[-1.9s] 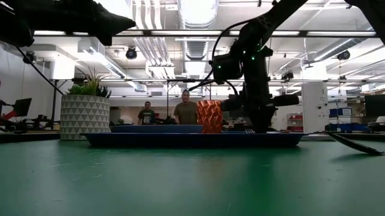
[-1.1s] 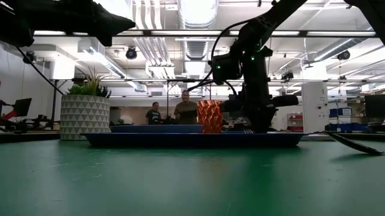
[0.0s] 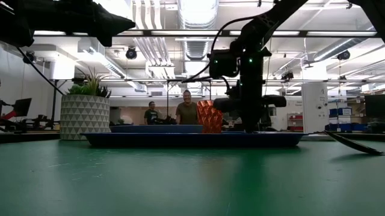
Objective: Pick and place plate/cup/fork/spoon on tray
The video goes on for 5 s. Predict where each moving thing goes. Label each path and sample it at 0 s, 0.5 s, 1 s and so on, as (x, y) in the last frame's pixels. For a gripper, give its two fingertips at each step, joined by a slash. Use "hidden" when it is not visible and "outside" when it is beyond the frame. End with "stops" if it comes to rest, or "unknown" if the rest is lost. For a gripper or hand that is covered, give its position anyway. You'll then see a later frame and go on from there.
robot's right gripper: (238, 133)/(238, 133) (230, 137)/(230, 137) (232, 137)/(232, 137) (236, 122)/(236, 122) (231, 131)/(231, 131) (236, 132)/(236, 132) (235, 118)/(235, 118) (230, 104)/(230, 104) (231, 94)/(231, 94) (228, 41)/(228, 41) (333, 85)/(333, 85)

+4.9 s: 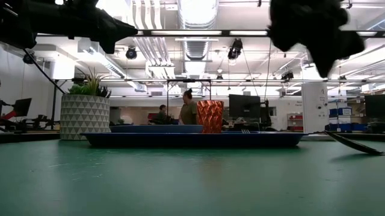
metal spoon: (353, 144) (353, 144) (353, 144) (353, 144) (346, 127) (314, 96) (254, 77) (234, 117) (221, 130) (218, 132) (218, 133)
robot's right gripper: (313, 74)/(313, 74) (370, 102)/(370, 102) (363, 113)/(369, 117) outside outside (326, 88)/(327, 88) (240, 74)/(241, 75) (225, 111)/(225, 111) (211, 127)/(212, 127) (206, 129)/(207, 130) (207, 129)/(207, 130)

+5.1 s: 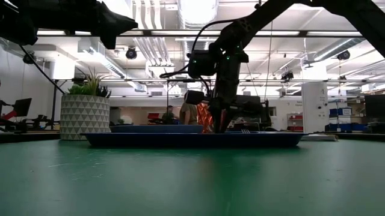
robot's right gripper: (207, 130)/(208, 130) (208, 130)/(208, 130) (209, 130)/(209, 130) (211, 130)/(211, 130) (211, 130)/(211, 130) (210, 130)/(211, 130) (210, 130)/(210, 130) (209, 130)/(213, 131) (206, 115)/(212, 117) (211, 108)/(212, 108) (204, 106)/(204, 106)

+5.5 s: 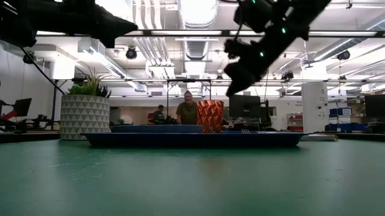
robot's left gripper: (134, 26)/(136, 27) (137, 31)/(138, 32) (137, 30)/(139, 31) (138, 29)/(139, 31) (138, 29)/(139, 30) (138, 29)/(139, 30) (138, 30)/(139, 31) (142, 41)/(143, 41) (114, 20)/(114, 19) (95, 38)/(93, 36) (85, 36)/(83, 34)
robot's right gripper: (220, 91)/(220, 91) (211, 105)/(211, 105) (201, 117)/(201, 117) (203, 121)/(203, 121) (206, 129)/(206, 129) (206, 108)/(206, 108) (213, 77)/(213, 77) (218, 66)/(218, 66) (255, 40)/(255, 40) (282, 32)/(282, 32) (294, 29)/(294, 29)

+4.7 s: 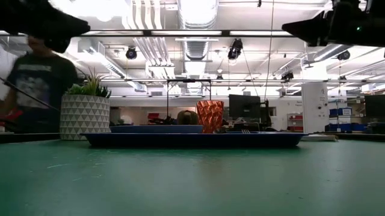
robot's left gripper: (91, 33)/(90, 31) (86, 41)/(84, 39) (86, 57)/(84, 56) (87, 59)/(85, 57) (88, 64)/(86, 63) (90, 62)/(88, 61) (90, 70)/(88, 69) (89, 77)/(88, 76) (89, 85)/(87, 85) (88, 91)/(86, 91) (87, 97)/(85, 97)
robot's right gripper: (287, 30)/(287, 30) (297, 28)/(297, 28) (304, 35)/(304, 35) (303, 51)/(303, 51) (302, 53)/(302, 53) stops

